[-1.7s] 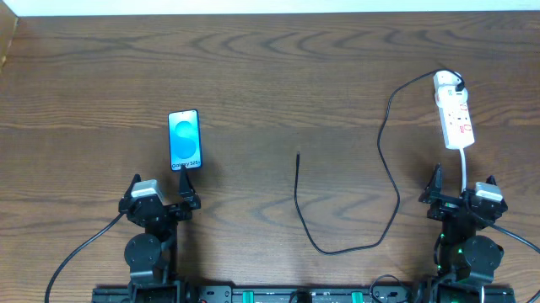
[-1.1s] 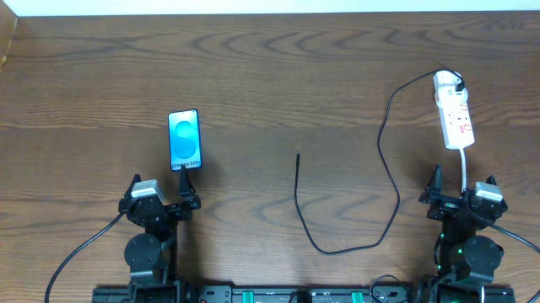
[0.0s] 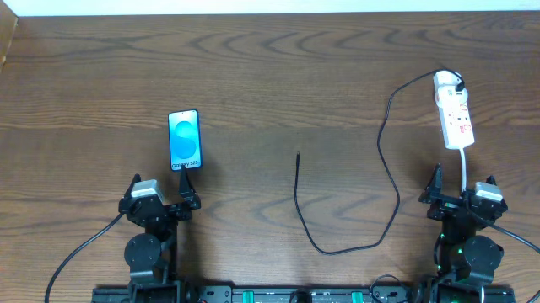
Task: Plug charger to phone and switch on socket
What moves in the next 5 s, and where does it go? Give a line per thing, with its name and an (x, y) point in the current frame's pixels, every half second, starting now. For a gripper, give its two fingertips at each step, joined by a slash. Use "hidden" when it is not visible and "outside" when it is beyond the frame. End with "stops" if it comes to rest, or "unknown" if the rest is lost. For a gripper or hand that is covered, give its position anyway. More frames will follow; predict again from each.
robot's left gripper: (141, 175)/(183, 168) (141, 175)/(183, 168) (141, 175)/(183, 168) (141, 175)/(184, 168) (141, 175)/(183, 168) (141, 175)/(183, 168) (141, 175)/(183, 168) (141, 175)/(183, 168) (140, 176)/(183, 169) (126, 161)/(173, 154) (116, 124)/(166, 117)

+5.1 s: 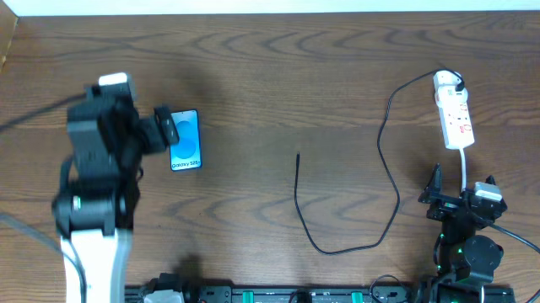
robot's left gripper: (117, 113)/(166, 105) (139, 110)/(180, 101) (157, 126)/(181, 121) (150, 129)/(190, 120) (168, 136)/(205, 131) (164, 141)/(200, 133) (170, 140)/(205, 131) (167, 141)/(202, 133) (165, 143)/(201, 135) (166, 146)/(202, 138) (170, 146)/(205, 139)

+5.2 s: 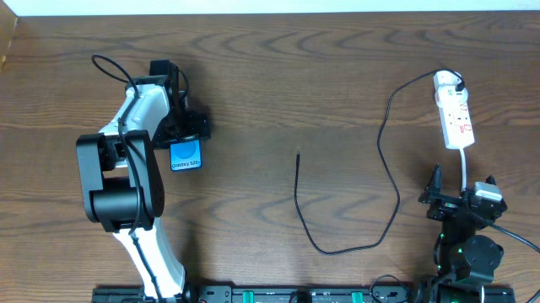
blue-screen smartphone: (185, 140) (185, 140) (185, 140) (185, 140) (185, 140) (185, 140) (185, 137) (184, 130) (213, 122) (238, 114) (249, 109)
robot's left gripper: (170, 146)/(205, 139) (170, 146)/(205, 139) (171, 145)/(204, 139) (173, 145)/(202, 140) (174, 145)/(200, 140) (174, 145)/(200, 140) (174, 144)/(200, 140) (172, 135)/(199, 130) (208, 128)/(229, 115) (241, 125)/(246, 96) (249, 122)/(249, 89)

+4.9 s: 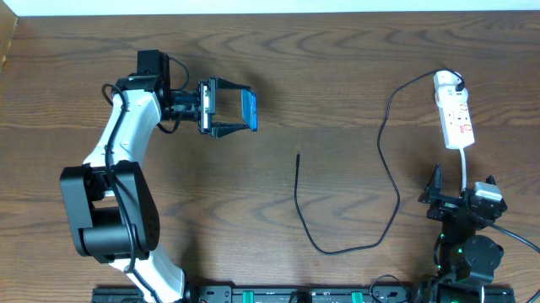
blue-screen smartphone: (249, 109) (249, 109) (250, 109) (250, 109) (250, 109) (250, 109) (250, 109) (250, 109) (247, 110) (246, 114) (263, 109)
robot's left gripper: (249, 122)/(249, 89) (249, 121)/(249, 88) (249, 121)/(249, 88) (249, 121)/(249, 88) (249, 121)/(249, 88) (249, 121)/(249, 88) (249, 121)/(249, 88) (249, 121)/(249, 88) (247, 123)/(248, 91) (244, 129)/(246, 98) (264, 121)/(267, 91)
robot's right gripper: (438, 166)/(487, 177) (438, 166)/(487, 177) (438, 166)/(487, 177) (438, 166)/(487, 177) (438, 166)/(487, 177) (438, 166)/(487, 177) (440, 159)/(492, 168) (447, 113)/(505, 115) (393, 54)/(418, 45) (373, 71)/(382, 71) (316, 94)/(327, 94)

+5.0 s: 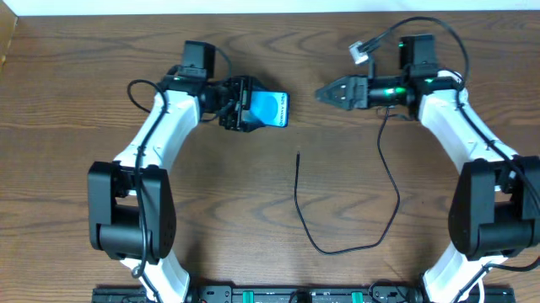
blue-screen smartphone: (263, 109) (280, 98) (289, 102) (298, 106) (300, 107) (302, 108) (312, 99) (336, 61) (323, 38) (313, 38) (310, 40)
robot's left gripper: (264, 121)/(267, 91) (280, 112)/(283, 82) (292, 117)/(294, 87) (298, 120)/(301, 90) (300, 121)/(303, 91) (301, 119)/(303, 91) (303, 116)/(305, 87) (305, 95)/(310, 58) (295, 56)/(297, 20) (289, 52)/(294, 17) (288, 42)/(290, 26)
robot's right gripper: (316, 94)/(327, 94) (296, 107)/(314, 106) (297, 107)/(313, 105) (299, 105)/(314, 103) (303, 105)/(311, 104) (307, 105)/(307, 105) (316, 101)/(316, 101) (348, 55)/(348, 55) (332, 36)/(332, 36) (318, 38)/(318, 38) (317, 40)/(317, 40)

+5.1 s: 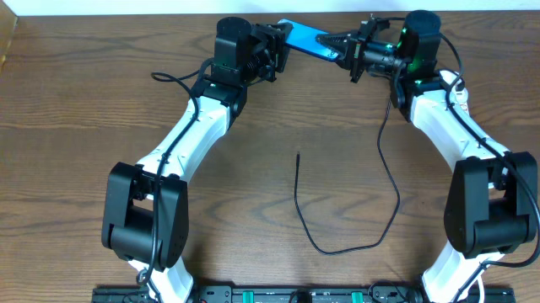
blue-screen smartphone: (309, 40) (302, 45) (302, 48) (245, 63) (203, 75) (196, 76) stops
robot's left gripper: (288, 42)/(289, 25) (286, 32)/(286, 30) (275, 31)/(275, 30) (232, 35)/(232, 34) (207, 47)/(207, 46) (199, 48)/(198, 47) stops
robot's right gripper: (316, 41)/(316, 41) (309, 45)/(309, 45) (319, 25)/(317, 59) (333, 30)/(336, 52) (290, 64)/(307, 89) (283, 127)/(318, 138) (286, 150)/(318, 155) (289, 166)/(316, 169) (296, 163)/(307, 164) (296, 164)/(301, 164) (295, 165)/(301, 165)

